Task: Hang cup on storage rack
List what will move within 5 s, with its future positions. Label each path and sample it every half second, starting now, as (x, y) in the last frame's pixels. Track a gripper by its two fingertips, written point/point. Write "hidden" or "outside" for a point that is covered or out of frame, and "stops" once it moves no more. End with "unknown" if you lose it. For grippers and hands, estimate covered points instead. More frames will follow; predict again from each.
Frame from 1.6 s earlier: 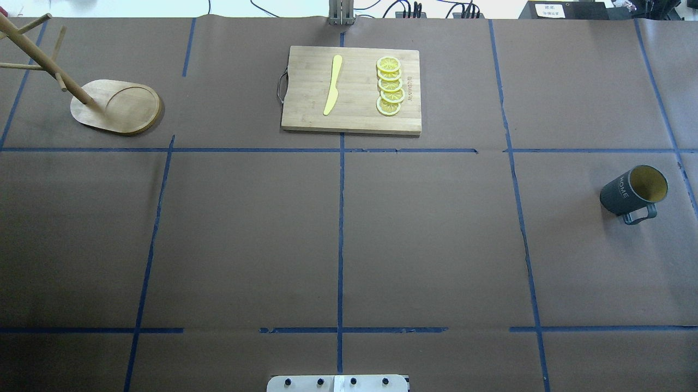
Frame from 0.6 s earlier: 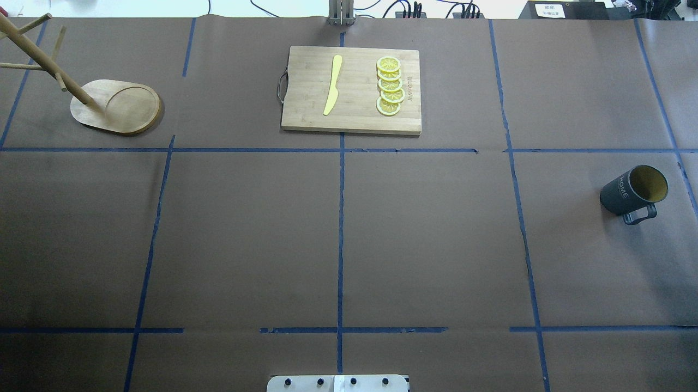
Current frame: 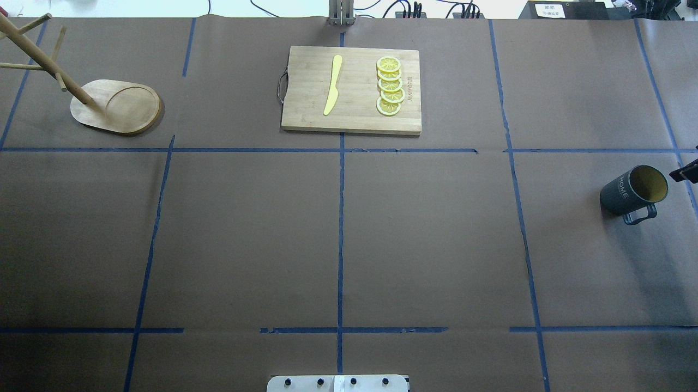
dark blue mug: (634, 194) (634, 194) (634, 194) (634, 194) (634, 194) (633, 196) (636, 188) (596, 168) (519, 160) (423, 171) (360, 200)
robot's right gripper: (671, 178)/(695, 153) (655, 181)/(678, 156) (646, 189)/(668, 165) (636, 199)/(656, 175) (633, 198)/(649, 179) (636, 188)/(637, 187) (643, 182)/(644, 181) (620, 167)/(622, 167) (534, 169)/(536, 170) (441, 181)/(443, 182) (377, 213)/(379, 213)

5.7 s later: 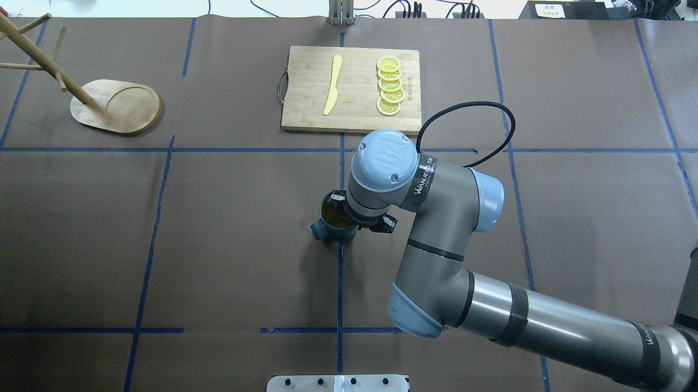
robot's left gripper: outside outside outside outside outside outside outside outside outside (87, 131)/(105, 166) (217, 171)/(237, 206)
robot's right gripper: (353, 224)/(358, 227) (343, 205)/(377, 220) (382, 177)/(428, 186) (474, 141)/(520, 138) (596, 119)/(639, 108) outside outside outside stops

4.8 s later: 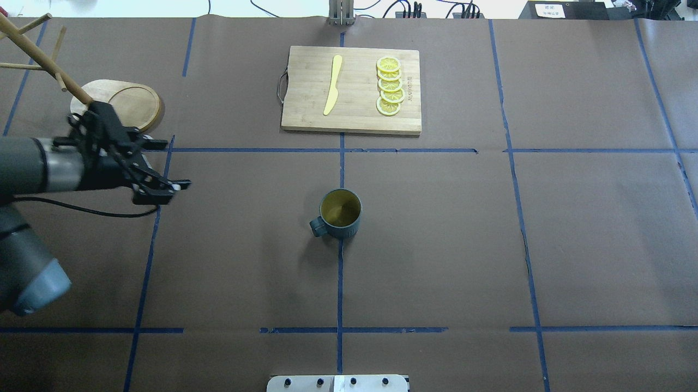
dark blue mug: (338, 215) (338, 215) (338, 215) (339, 213) (343, 206) (341, 195) (316, 146) (290, 94) (262, 48) hidden hidden
robot's left gripper: (165, 148)/(184, 183) (272, 201)/(294, 235) (299, 208)/(320, 241) (310, 209)/(329, 238) (323, 217)/(328, 225) (322, 211)/(328, 217) (313, 184)/(320, 185) (290, 125)/(294, 120) (244, 52)/(244, 42) (192, 3)/outside outside

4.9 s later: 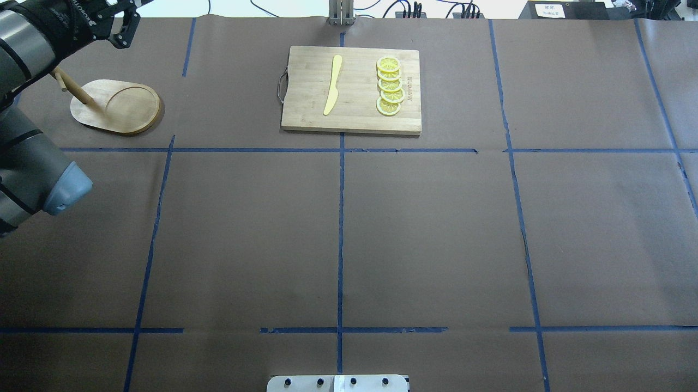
dark blue mug: hidden hidden (87, 2) (70, 12) (52, 24) (51, 30) (48, 33) (46, 33) (49, 24) stops
robot's left gripper: outside outside (83, 4)/outside (69, 20)/(60, 9) (55, 36)/(46, 25) (54, 43)/(45, 33) (52, 46)/(43, 36) (49, 46)/(40, 37) (52, 52)/(32, 31) (42, 69)/(4, 30) (8, 92)/outside

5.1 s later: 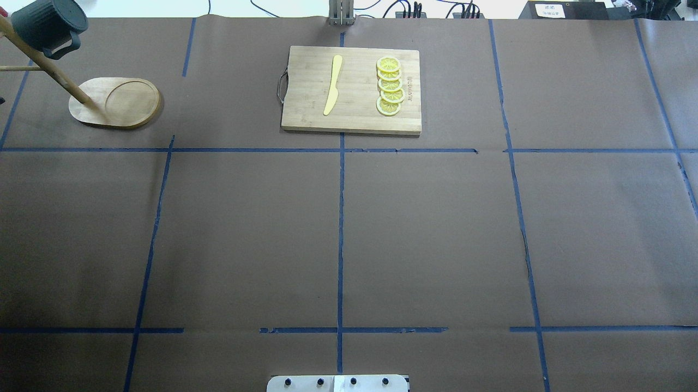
robot's left gripper: (4, 97)/outside outside outside outside outside outside outside outside outside outside outside

